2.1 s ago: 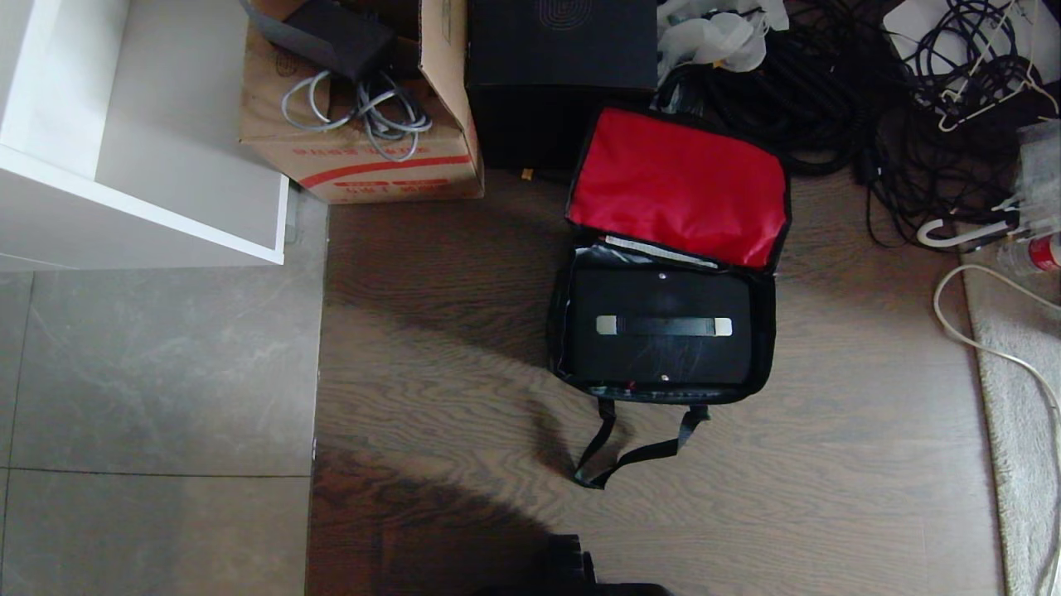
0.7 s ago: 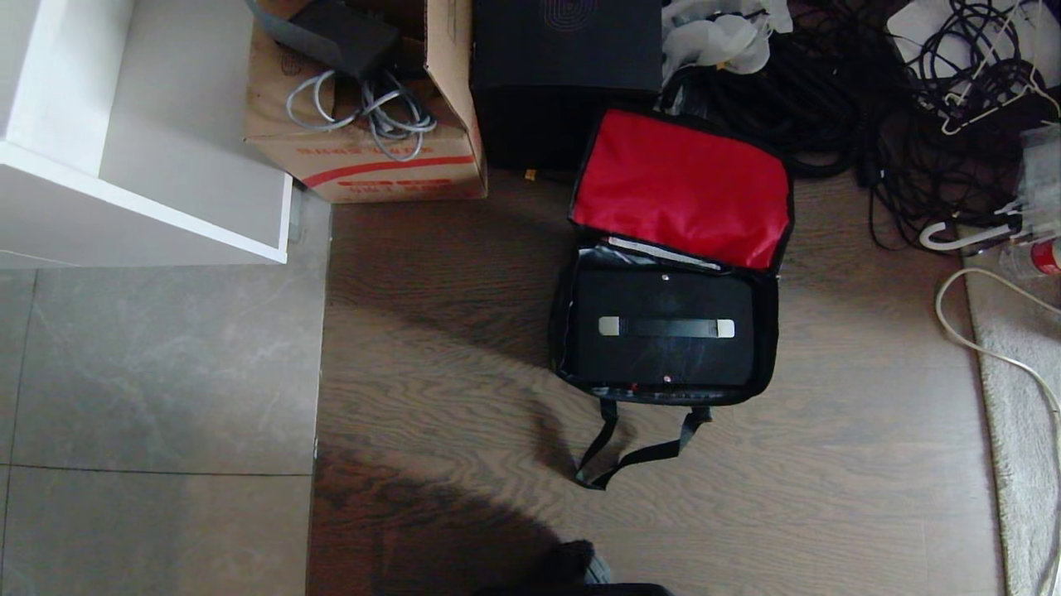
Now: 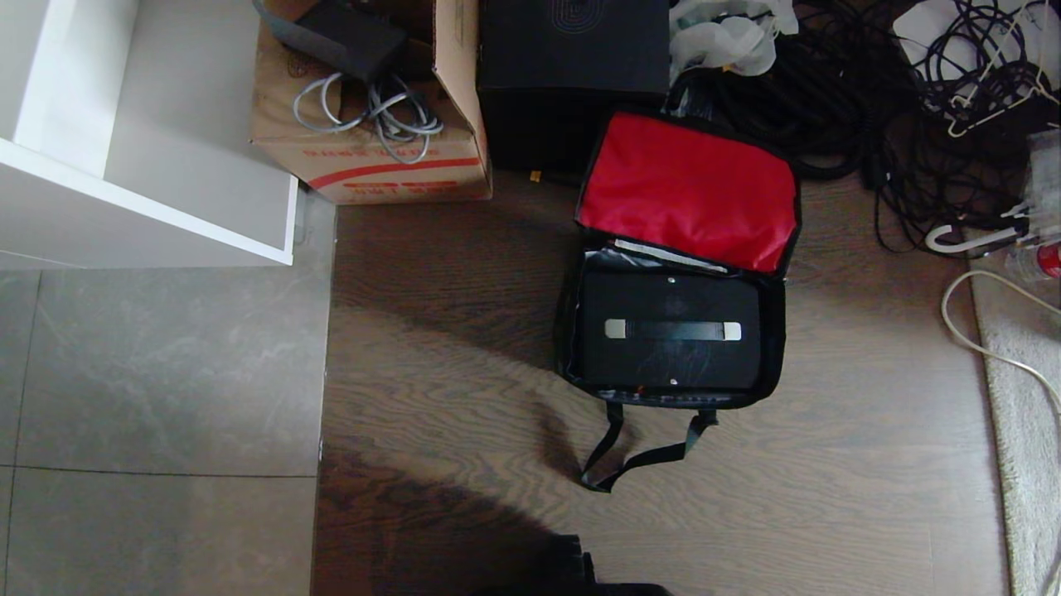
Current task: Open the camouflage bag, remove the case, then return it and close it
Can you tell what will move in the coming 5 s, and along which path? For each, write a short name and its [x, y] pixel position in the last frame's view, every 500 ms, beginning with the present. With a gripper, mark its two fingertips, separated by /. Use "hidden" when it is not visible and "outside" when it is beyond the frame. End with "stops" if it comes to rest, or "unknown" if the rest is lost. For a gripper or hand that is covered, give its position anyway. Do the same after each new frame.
dark bag with red-lined flap: [680, 267] [687, 267] [705, 266] [718, 265] [718, 265] [718, 265] [718, 265] [718, 265] [718, 265] [712, 274] [701, 293]
black case with handle: [671, 331] [678, 331] [697, 331] [711, 331] [711, 331] [711, 331] [711, 331] [711, 331] [711, 331] [707, 337] [697, 351]

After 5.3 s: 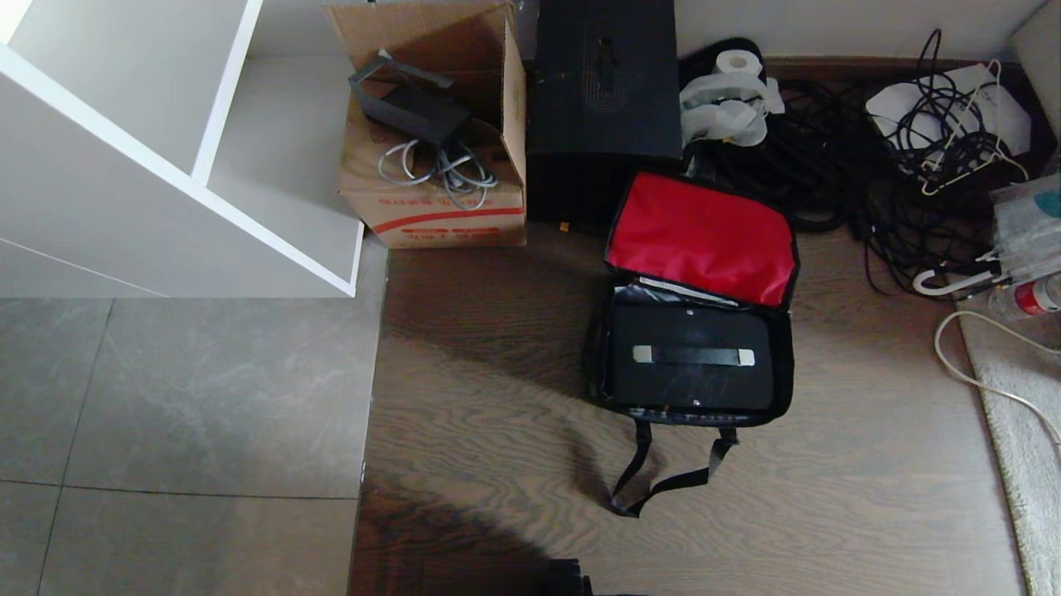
dark bag with red-lined flap: [695, 303] [688, 317] [683, 328] stops
black case with handle: [691, 358] [687, 369] stops
robot's right gripper: outside outside outside outside [866, 438]/[868, 438] [739, 409]/[745, 408] [695, 393]/[732, 374] [693, 371]/[721, 325] [685, 376]/[701, 322] [679, 383]/[693, 326] [683, 388]/[695, 331]

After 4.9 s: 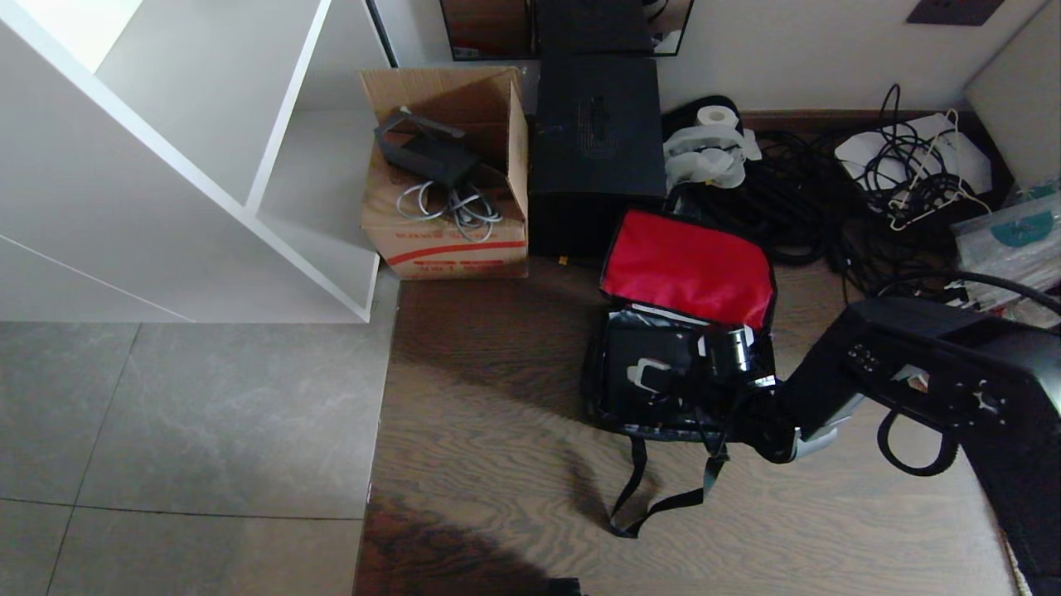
dark bag with red-lined flap: [683, 328] [682, 325] [684, 317] [688, 308] stops
black case with handle: [683, 377] [682, 373] [678, 362] [674, 349] stops
robot's right gripper: [683, 390]/[695, 332] [678, 368]/[694, 313] [673, 326]/[698, 274] [676, 329]/[701, 277] [678, 331]/[690, 306] [659, 340]/[660, 339] [668, 361]/[668, 360] [685, 357]/[690, 348] [681, 357]/[703, 326] [680, 354]/[709, 315] [709, 361]/[746, 314]

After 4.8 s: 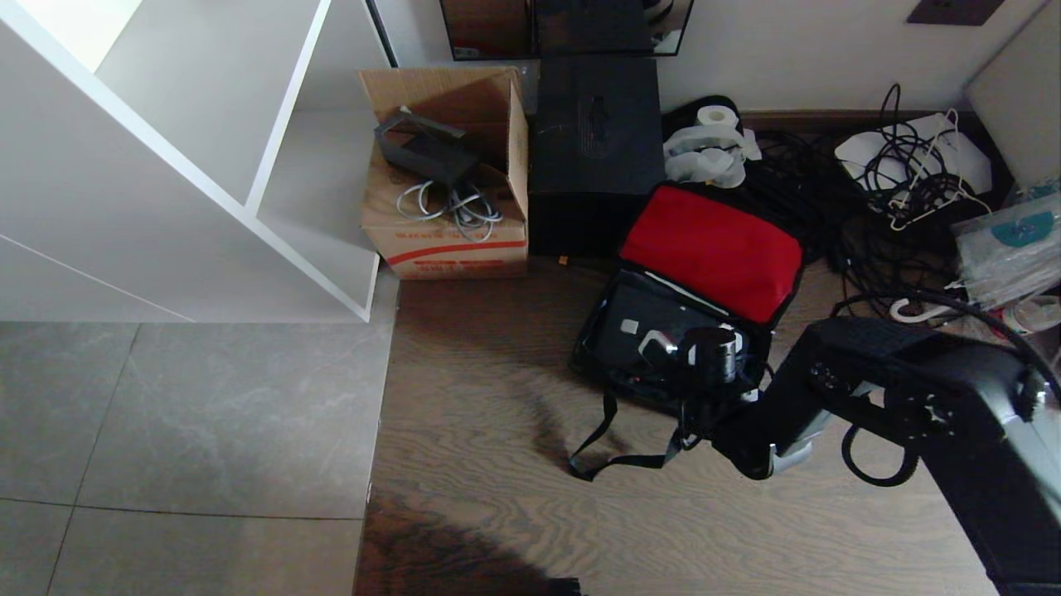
dark bag with red-lined flap: [690, 305] [690, 305] [690, 305] [690, 306] [695, 326] [695, 326] [695, 326] [695, 326] [695, 324] [699, 319] [705, 315]
black case with handle: [673, 344] [673, 344] [673, 344] [673, 346] [678, 366] [678, 366] [678, 366] [678, 366] [679, 364] [683, 356] [690, 351]
robot's right gripper: [692, 362]/[723, 318] [746, 353]/[795, 298] [774, 341]/[835, 282] [778, 337]/[841, 276] [777, 339]/[839, 279] [750, 349]/[805, 292] [697, 362]/[734, 310] [676, 369]/[705, 319] [677, 362]/[707, 315] [699, 326]/[735, 282] [706, 315]/[737, 280]

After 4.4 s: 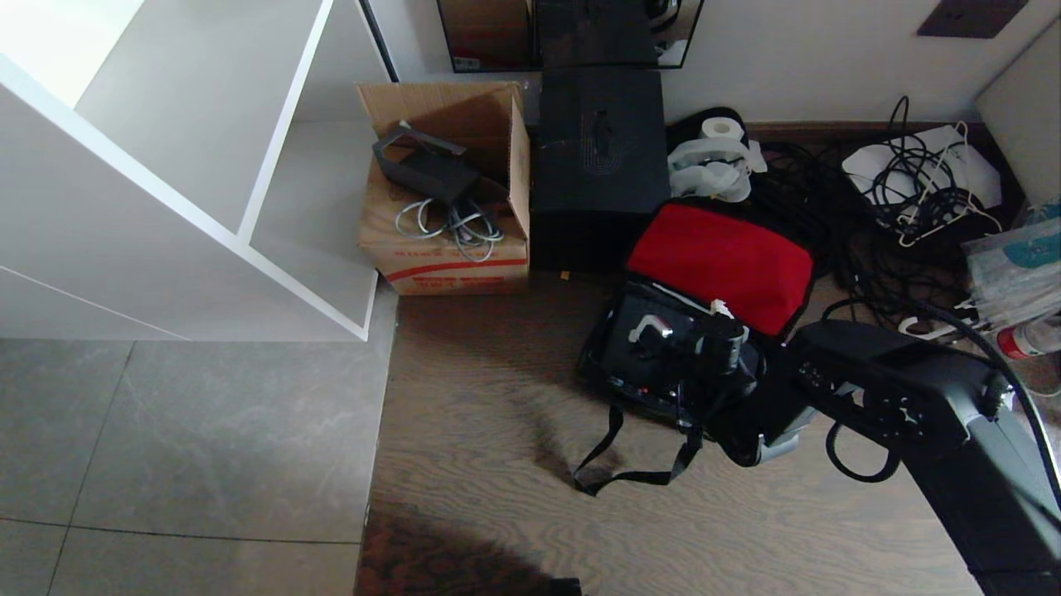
black case with handle: [681, 358] [689, 352] [696, 346] [703, 341] stops
robot's right gripper: [691, 334]/[724, 289] [704, 316]/[741, 274] [712, 310]/[729, 291] [713, 313]/[714, 312] [711, 340]/[712, 339] [684, 385]/[707, 360] [652, 404]/[687, 368] [663, 403]/[701, 362] [663, 421]/[702, 378] [657, 424]/[695, 382] [671, 402]/[677, 396]

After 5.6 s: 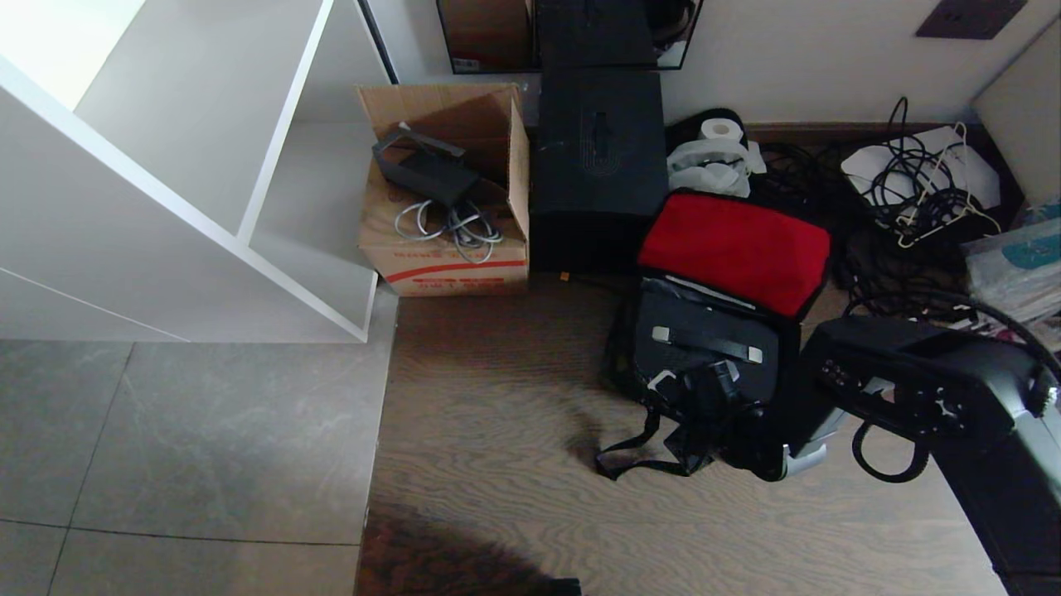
dark bag with red-lined flap: [716, 313] [711, 335] [706, 344] [700, 351] [700, 353] [700, 353] [700, 351] [703, 339] [706, 336] stops
black case with handle: [705, 346] [695, 373] [693, 382] [693, 382] [693, 382] [693, 382] [693, 379] [695, 357] [696, 353] stops
robot's right gripper: [679, 425]/[680, 424] [660, 428]/[662, 427] [665, 447]/[673, 438] [656, 448]/[686, 416] [702, 404]/[730, 355] [693, 390]/[720, 338] [690, 371]/[719, 321] [702, 345]/[736, 298] [709, 346]/[733, 315] [726, 344]/[730, 339] [702, 377]/[718, 358]

